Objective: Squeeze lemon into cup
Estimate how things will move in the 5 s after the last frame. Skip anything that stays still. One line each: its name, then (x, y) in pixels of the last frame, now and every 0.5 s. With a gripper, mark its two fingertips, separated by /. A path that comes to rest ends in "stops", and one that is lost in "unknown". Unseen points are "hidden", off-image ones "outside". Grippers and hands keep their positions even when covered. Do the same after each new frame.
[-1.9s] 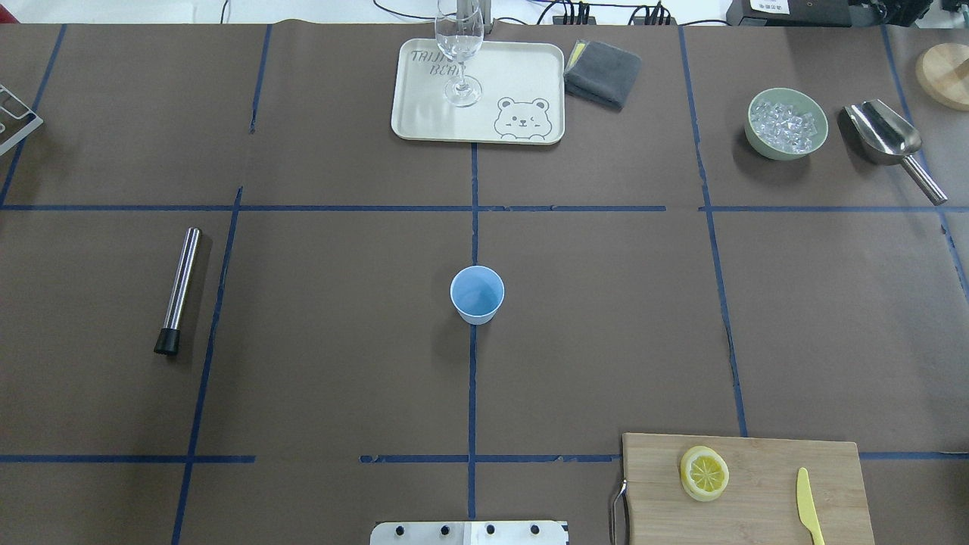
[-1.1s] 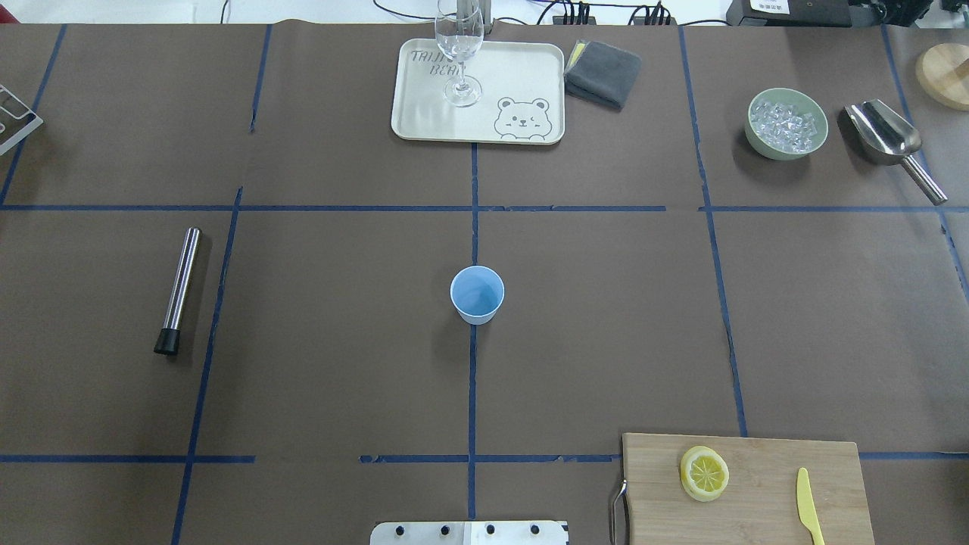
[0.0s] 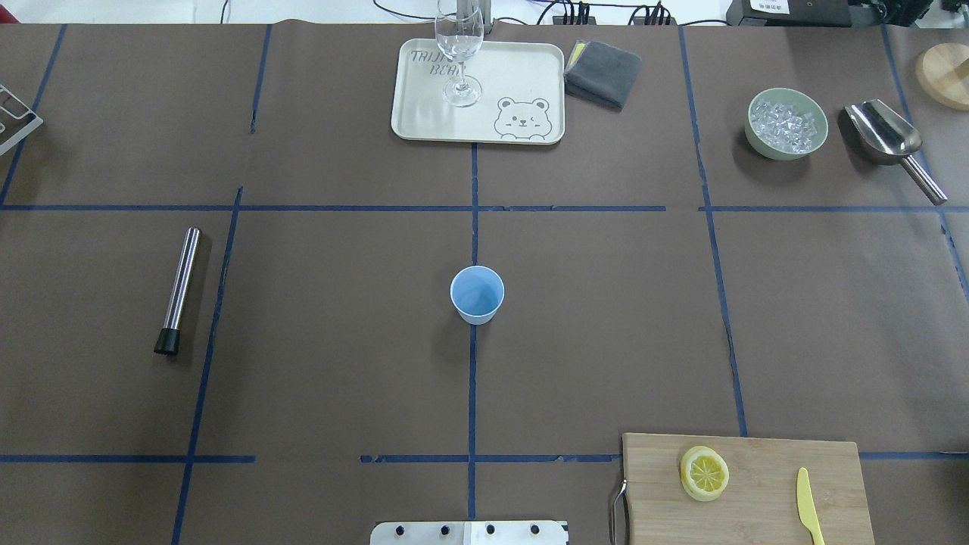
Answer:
robot's right gripper: outside (950, 251)/outside (768, 308)/(831, 299) (683, 402)/(748, 403) (674, 451)/(738, 453) (676, 462)/(739, 464) (668, 469)/(728, 468) (667, 470)/(727, 469) (682, 465)/(722, 464) stops

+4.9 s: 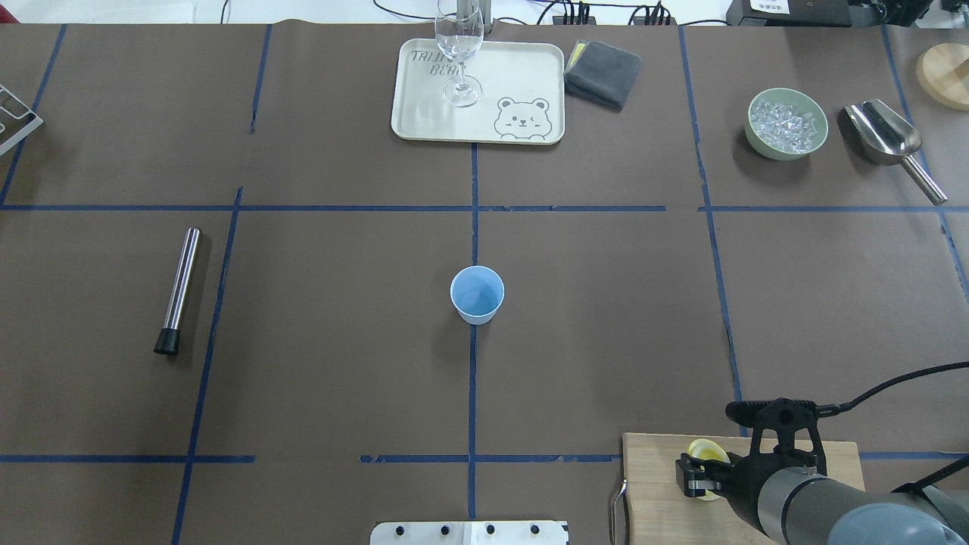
lemon slice: (707, 463) (689, 447) (622, 395) (548, 339) (491, 294) (476, 285) (476, 290) stops
robot's right gripper: (684, 461)/(723, 460) (673, 445)/(705, 446) (596, 417)/(629, 419) (532, 335)/(565, 338) (475, 278)/(506, 281) (459, 274)/(488, 276) (476, 282)/(478, 282) (477, 282)/(480, 282) (460, 281)/(495, 282) (470, 257)/(532, 256) (593, 188)/(657, 178)

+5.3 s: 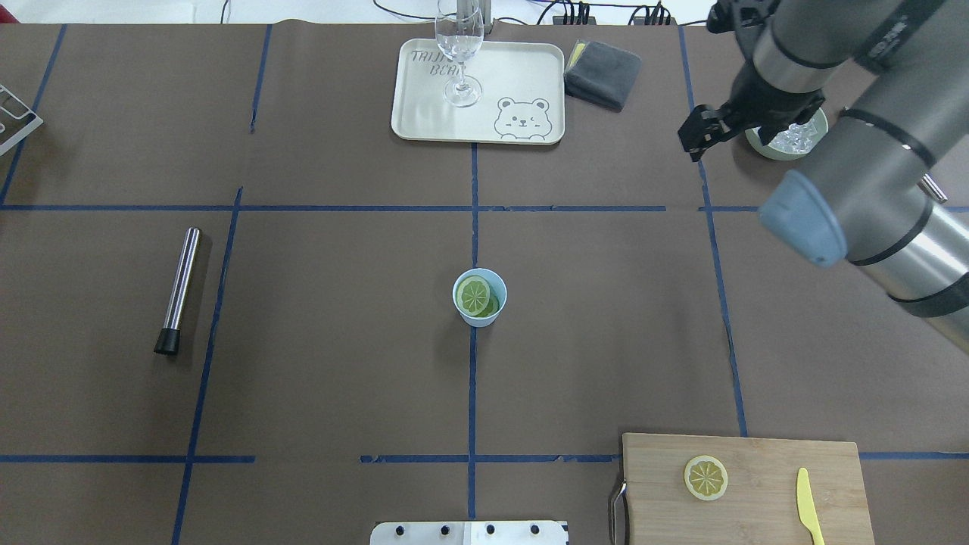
steel muddler with black tip: (179, 292) (179, 292) (179, 292) (179, 292) (179, 292) (179, 292) (179, 292) (177, 292) (175, 288) (191, 269) (240, 204)
robot's left gripper: outside outside outside/(4, 150) (60, 167)/(107, 181) (136, 219)/(171, 223) (159, 240)/(191, 245) (168, 248)/(200, 254) (175, 249)/(205, 255) (186, 249)/(201, 252) (202, 230)/(218, 234) (259, 159)/(272, 168)
robot's right gripper: (696, 158)/(760, 142) (929, 161)/outside outside outside stops

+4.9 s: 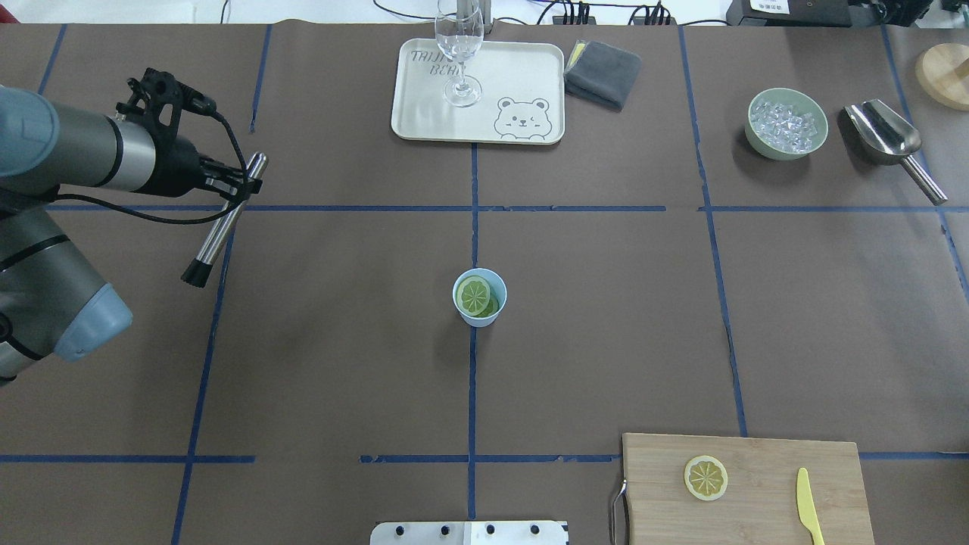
steel muddler with black tip: (226, 221) (276, 162) (341, 156) (407, 156) (465, 193) (482, 224) (486, 250) (490, 247) (495, 240) (495, 215) (479, 186)
robot's left gripper: (243, 181)/(257, 189) (294, 116)/(307, 128) (336, 96)/(346, 112) (413, 112)/(423, 130) (469, 151)/(480, 168) (486, 186)/(498, 201) (491, 212)/(502, 227) (488, 230)/(500, 245) (496, 226)/(508, 240) (496, 174)/(509, 189) (483, 142)/(499, 155)

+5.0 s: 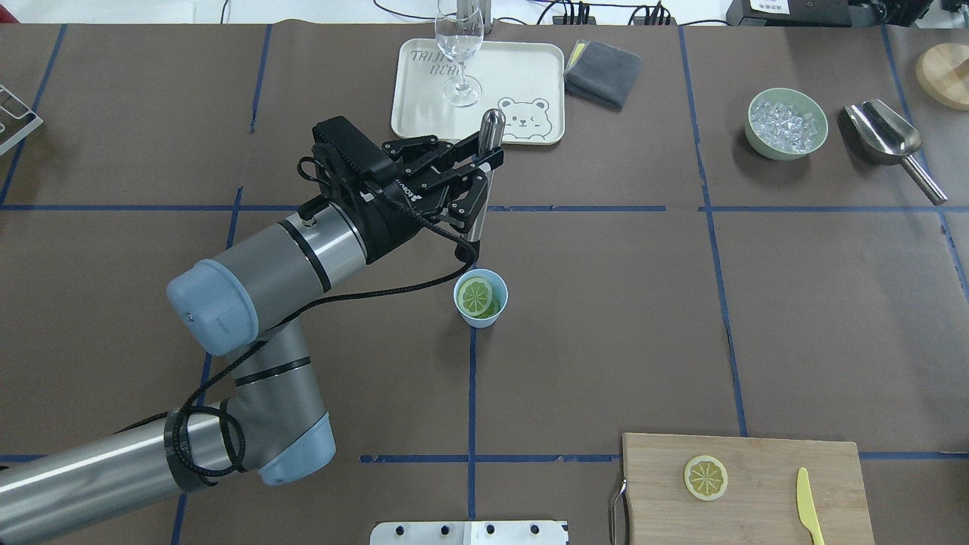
steel muddler with black tip: (480, 186) (404, 200) (291, 205) (218, 246) (178, 272) (170, 280) stops
robot's left gripper: (483, 142)/(500, 155) (420, 156)/(435, 168) (309, 155)/(326, 164) (222, 200)/(241, 203) (175, 234)/(194, 236) (169, 241)/(187, 242) (169, 238)/(197, 242) (137, 202)/(197, 213) outside/(2, 119) outside outside

